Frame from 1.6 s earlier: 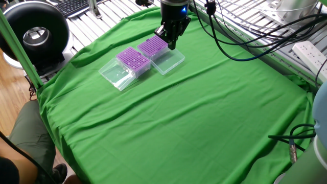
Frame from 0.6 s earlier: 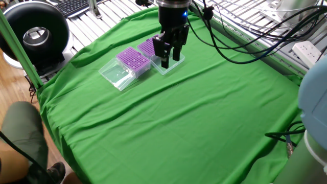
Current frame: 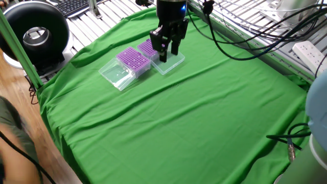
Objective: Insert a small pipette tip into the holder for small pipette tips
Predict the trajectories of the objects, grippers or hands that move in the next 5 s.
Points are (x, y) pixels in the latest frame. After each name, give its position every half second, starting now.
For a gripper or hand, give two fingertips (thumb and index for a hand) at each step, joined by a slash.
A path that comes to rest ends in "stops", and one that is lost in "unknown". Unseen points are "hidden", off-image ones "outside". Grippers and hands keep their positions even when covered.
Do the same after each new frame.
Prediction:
gripper: (163, 60)/(173, 53) (168, 41)/(176, 34) (173, 25)/(179, 19) (176, 21)/(181, 16) (178, 17)/(178, 16) (172, 13)/(174, 12) (174, 13)/(175, 13) (165, 15)/(165, 14) (160, 20)/(160, 20) (164, 26)/(167, 24) (166, 29)/(173, 24)

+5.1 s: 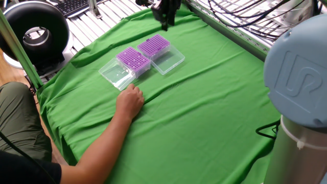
human hand: (124, 90)/(131, 84) (124, 90)/(131, 84) (124, 90)/(131, 84) (121, 90)/(127, 84) (118, 89)/(123, 83) stops
gripper: (163, 30)/(170, 24) (152, 40)/(159, 34) (147, 46)/(154, 41) (149, 50)/(155, 44) (146, 52)/(152, 48) (144, 56)/(149, 51) (143, 58)/(147, 54) (142, 59)/(146, 56) (142, 60)/(146, 57) (142, 60)/(145, 57) (142, 59)/(143, 58)

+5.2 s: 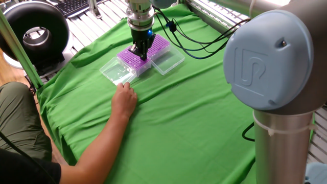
small clear pipette tip: (144, 61) (145, 60) (146, 57) (149, 49) (151, 40) (152, 38) (153, 38) (154, 40) (157, 40) (160, 40) (161, 40)
gripper: (142, 59)/(143, 59) (144, 58)/(144, 58) (145, 55)/(145, 55) (147, 48)/(147, 48) (150, 38)/(150, 38) (151, 34)/(151, 34) (152, 35)/(152, 35) (154, 37)/(154, 37) (157, 38)/(157, 37) (159, 37)/(159, 37) (161, 38)/(161, 37)

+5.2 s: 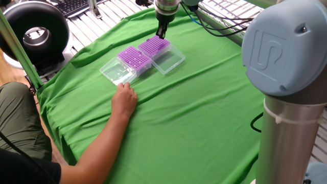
gripper: (162, 38)/(162, 38) (162, 39)/(162, 39) (162, 40)/(162, 40) (162, 42)/(163, 38) (162, 43)/(163, 39) (155, 49)/(157, 46) (143, 58)/(147, 55) (139, 62)/(143, 59) stops

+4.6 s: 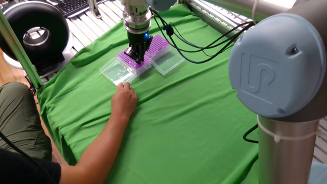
small clear pipette tip: (141, 64) (141, 64) (141, 64) (140, 64) (140, 63) (141, 60) (144, 53) (149, 43) (153, 37) (155, 38) (157, 39)
gripper: (137, 63)/(141, 60) (137, 64)/(141, 61) (137, 64)/(140, 61) (138, 63)/(139, 61) (138, 62)/(138, 61) (140, 58)/(140, 58) (142, 51)/(142, 51) (147, 40)/(147, 40) (153, 34)/(153, 34) (156, 34)/(156, 34) (158, 35)/(158, 35)

